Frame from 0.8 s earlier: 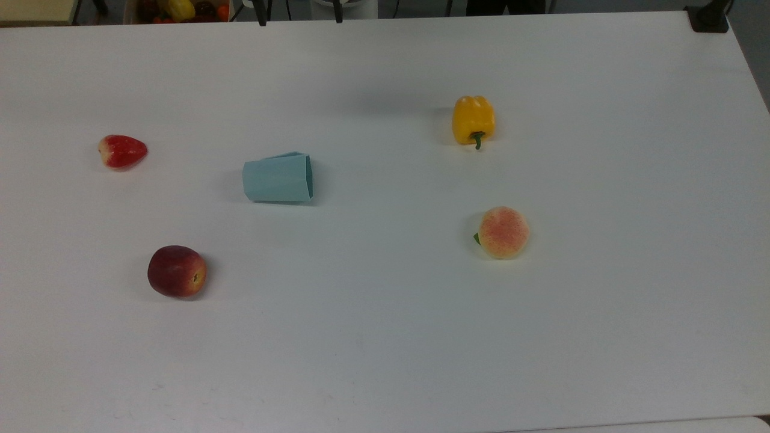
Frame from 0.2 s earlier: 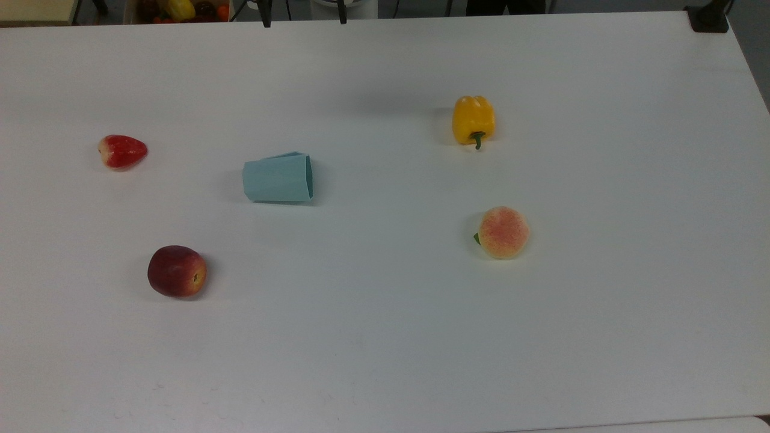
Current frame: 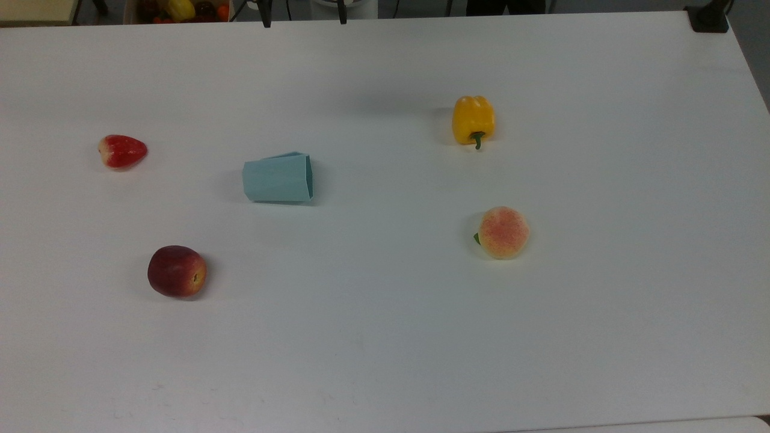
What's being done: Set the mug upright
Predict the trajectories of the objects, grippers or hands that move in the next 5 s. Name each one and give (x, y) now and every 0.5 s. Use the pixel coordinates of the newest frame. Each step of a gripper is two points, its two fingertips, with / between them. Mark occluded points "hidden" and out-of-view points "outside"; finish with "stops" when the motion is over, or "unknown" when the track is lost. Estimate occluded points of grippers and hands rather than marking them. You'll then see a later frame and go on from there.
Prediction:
light blue hexagonal mug: (278, 178) (278, 178) (278, 178) (278, 178) (278, 178) (278, 178) (278, 178) (275, 178) (271, 177) (273, 174) (298, 148)
gripper: (272, 23)/(340, 21) (273, 26)/(341, 23) (281, 36)/(348, 37) (305, 79)/(369, 90) (315, 110)/(373, 125) (316, 144)/(364, 167) (286, 155)/(329, 179) (257, 160)/(300, 185) (248, 162)/(278, 179) (252, 164)/(261, 170) (273, 150)/(277, 152)

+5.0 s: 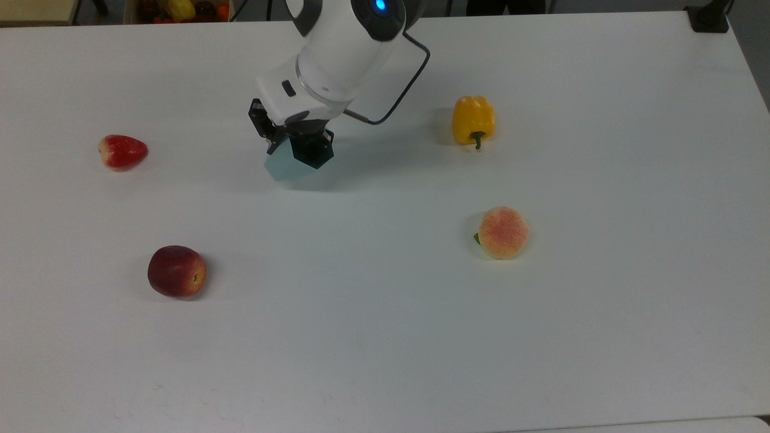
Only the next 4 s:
light blue hexagonal mug: (297, 149) (312, 137) (322, 138) (321, 161) (322, 168) stops
gripper: (273, 152)/(277, 153) (296, 143)/(301, 144) (305, 158)/(309, 157) (303, 181)/(307, 180) (299, 190)/(318, 184) (281, 179)/(333, 163) (272, 65)/(334, 57) outside (282, 3)/(349, 4)

